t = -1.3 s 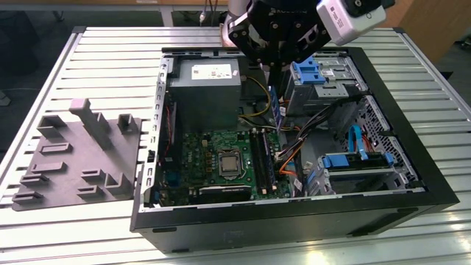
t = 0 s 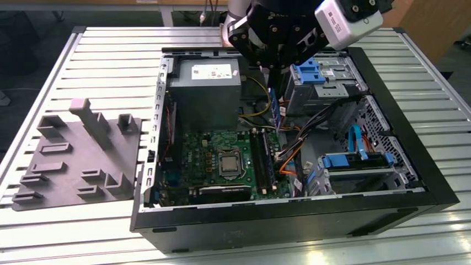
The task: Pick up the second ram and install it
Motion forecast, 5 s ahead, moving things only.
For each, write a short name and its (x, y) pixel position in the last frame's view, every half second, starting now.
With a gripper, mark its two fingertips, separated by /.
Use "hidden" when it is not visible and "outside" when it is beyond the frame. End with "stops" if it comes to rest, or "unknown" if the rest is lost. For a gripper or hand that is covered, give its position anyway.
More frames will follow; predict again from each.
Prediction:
blue RAM stick: (274, 108) (274, 109) (274, 111) (274, 113) (273, 114) (273, 115) (273, 117) (272, 118) (272, 120) (271, 125) (270, 128)
gripper: (272, 87)/(271, 87) (272, 88)/(271, 88) (272, 90)/(271, 90) (271, 92)/(270, 92) (271, 93)/(270, 93) (271, 95)/(269, 95) (270, 96)/(269, 97) (270, 98)/(269, 98) (270, 100)/(268, 100) (268, 106)/(267, 106) (268, 106)/(267, 107)

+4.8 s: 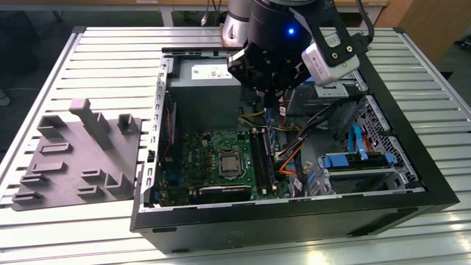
gripper: (268, 106)/(267, 106) (268, 107)/(267, 107) (268, 107)/(267, 107) (268, 108)/(267, 108) (267, 109)/(266, 109) (267, 110)/(266, 110) (267, 111)/(266, 111) (267, 112)/(266, 112) stops

